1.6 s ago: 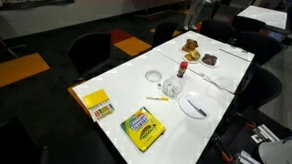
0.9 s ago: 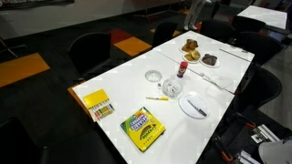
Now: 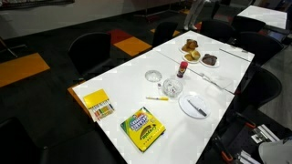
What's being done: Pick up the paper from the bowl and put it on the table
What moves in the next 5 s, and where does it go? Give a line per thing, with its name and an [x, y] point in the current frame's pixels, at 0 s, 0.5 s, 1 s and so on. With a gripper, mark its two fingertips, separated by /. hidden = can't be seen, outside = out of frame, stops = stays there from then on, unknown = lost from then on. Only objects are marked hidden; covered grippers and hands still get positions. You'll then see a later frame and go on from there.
gripper: [290, 39]/[285, 43] [290, 39]/[285, 43] [290, 39]/[285, 43] [277, 35]/[271, 41] [248, 34]/[247, 43] [220, 37]/[221, 47] [216, 36]/[218, 46] [214, 37]/[213, 46] [204, 42]/[201, 48] [196, 57]/[191, 60] [187, 64]/[182, 69]

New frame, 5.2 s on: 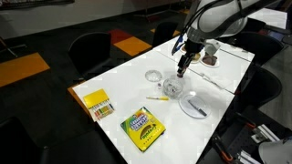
gripper: [186, 66]/[179, 72] [185, 66]/[179, 72] [186, 70]/[178, 76] [182, 73]/[174, 79] [177, 76]/[169, 83] [173, 80]/[168, 84] [170, 83]/[165, 88] [169, 87]/[164, 91] [174, 91]/[169, 94] [175, 94]/[174, 95] [174, 89]/[173, 89]

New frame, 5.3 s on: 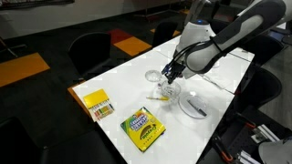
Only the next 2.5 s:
small crumpled paper: [170, 84] [165, 88] [160, 91] [157, 94] stops
gripper: [170, 82]/[169, 83] [157, 83]/[156, 84] [154, 92]/[153, 92] [156, 89]/[154, 91] [155, 84]/[150, 92] [161, 78]/[154, 86]

